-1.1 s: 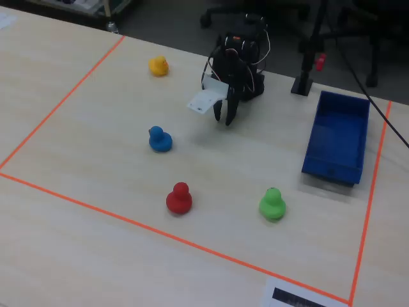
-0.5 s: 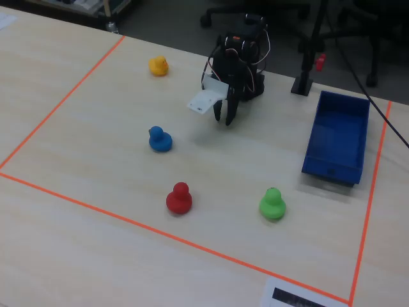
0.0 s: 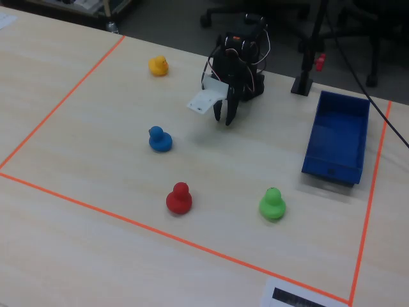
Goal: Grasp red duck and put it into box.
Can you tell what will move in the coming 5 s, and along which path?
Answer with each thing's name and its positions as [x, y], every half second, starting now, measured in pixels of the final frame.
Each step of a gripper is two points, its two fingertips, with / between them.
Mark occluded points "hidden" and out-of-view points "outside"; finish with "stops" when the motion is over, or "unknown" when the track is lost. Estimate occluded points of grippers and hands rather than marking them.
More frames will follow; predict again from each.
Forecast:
red duck: [180, 199] [180, 199] [180, 199] [180, 199] [180, 199] [180, 199] [180, 199] [180, 199] [178, 197] [197, 160] [257, 106]
gripper: [219, 122]/[225, 125] [219, 122]/[225, 125] [219, 122]/[225, 125] [219, 122]/[221, 123] [202, 107]/[229, 118] [173, 142]/[199, 159] [166, 173]/[191, 192] [170, 189]/[193, 209] [168, 200]/[180, 211] [167, 175]/[168, 177] [281, 98]/[284, 99]

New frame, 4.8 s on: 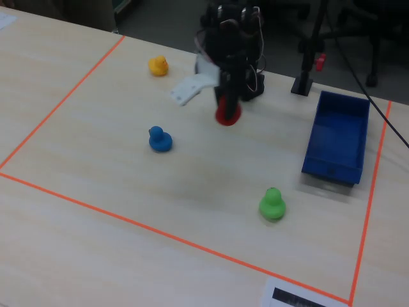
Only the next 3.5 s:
red duck: [228, 110] [300, 99] [328, 102] [326, 113] [325, 124] [325, 128] stops
gripper: [223, 117]/[225, 119] [316, 94]/[319, 94] [342, 111]/[346, 111] [330, 132]/[349, 134] [275, 124]/[275, 124] [230, 111]/[230, 111] [221, 121]/[221, 121] [220, 121]/[220, 121]

